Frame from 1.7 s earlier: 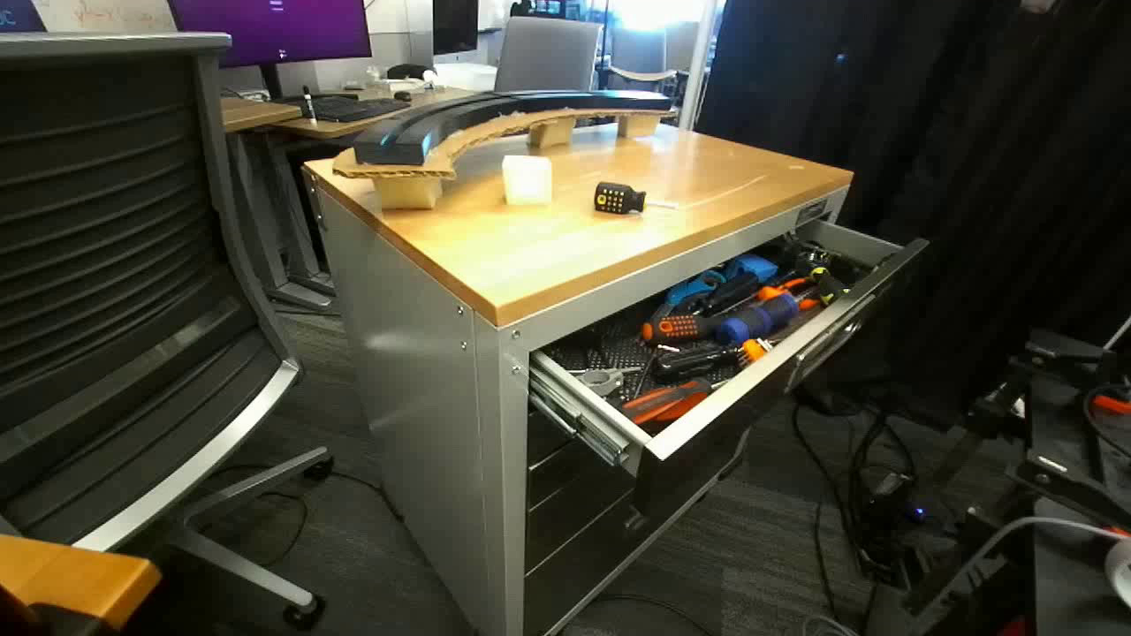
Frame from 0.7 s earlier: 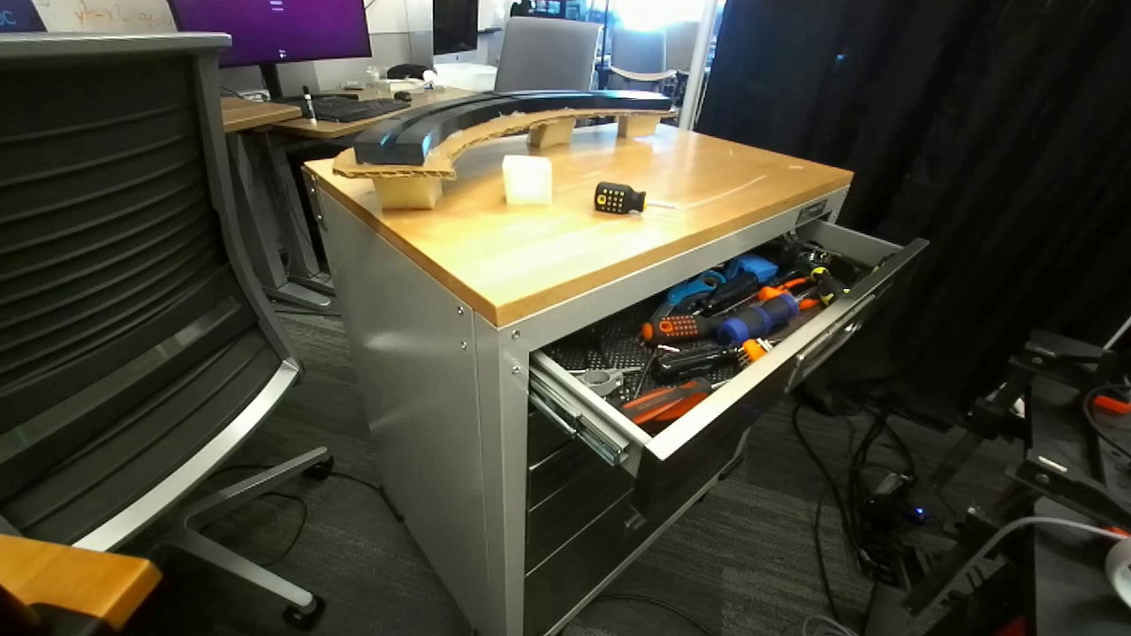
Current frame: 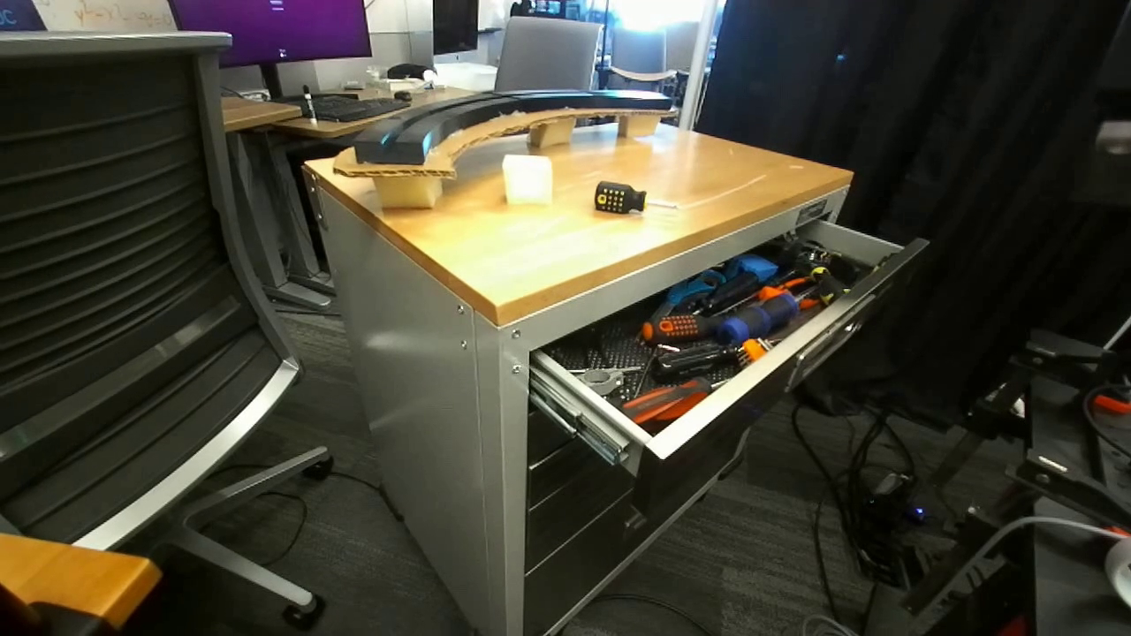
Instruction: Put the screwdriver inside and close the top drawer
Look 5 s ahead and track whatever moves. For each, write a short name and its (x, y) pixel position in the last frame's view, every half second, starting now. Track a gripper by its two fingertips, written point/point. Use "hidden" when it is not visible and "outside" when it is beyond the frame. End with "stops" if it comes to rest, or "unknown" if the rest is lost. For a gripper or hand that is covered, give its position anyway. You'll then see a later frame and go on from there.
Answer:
gripper: (1118, 195)/(1095, 203) (1106, 251)/(1073, 253) (1059, 238)/(1024, 237) (889, 146)/(837, 142) (836, 177)/(785, 175) (702, 215)/(649, 223) (624, 126)/(571, 142) (618, 122)/(565, 141) (641, 148)/(588, 164) (651, 174)/(599, 185) (635, 195)/(612, 198)

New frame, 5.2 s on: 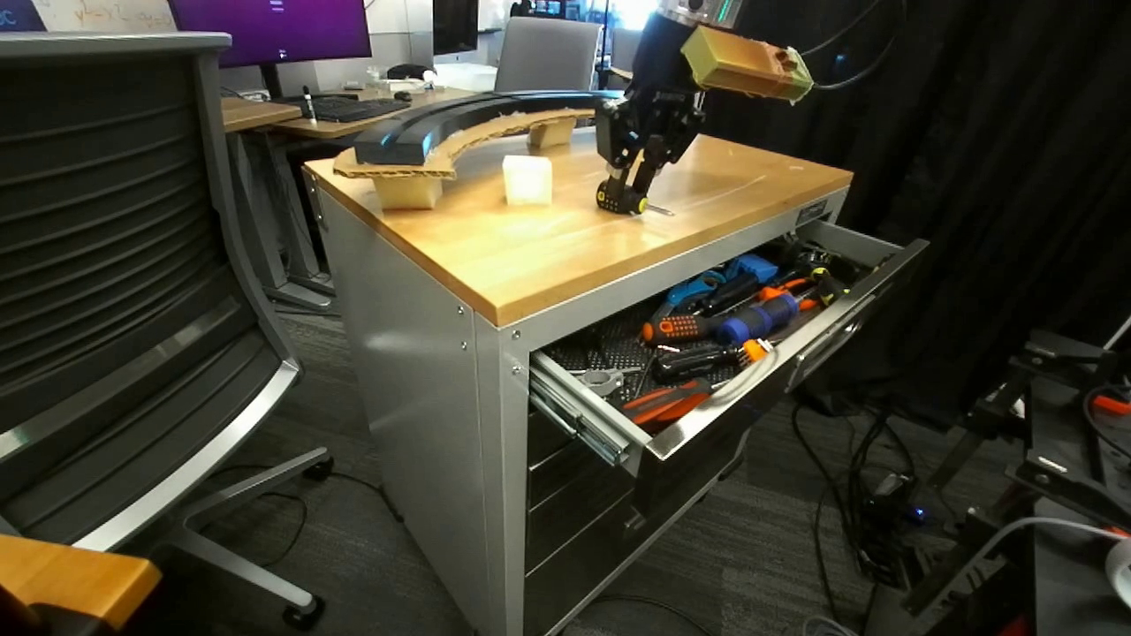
stubby black and yellow screwdriver: (629, 201) (653, 218) (701, 288) (708, 352) (704, 359) (702, 359) (673, 341) hidden hidden hidden hidden
black-fronted tool drawer: (735, 346) (735, 346) (735, 346) (735, 346) (735, 346) (735, 346) (712, 337) (691, 329) (679, 325) (667, 321) (664, 320)
gripper: (635, 196)/(613, 198) (653, 207)/(632, 207) (717, 273)/(698, 276) (783, 338)/(741, 359) (891, 381)/(852, 419) (815, 432)/(802, 450) (726, 444)/(725, 446) (656, 429)/(654, 432) (606, 426)/(604, 429) (595, 430)/(591, 434) (681, 412)/(652, 436)

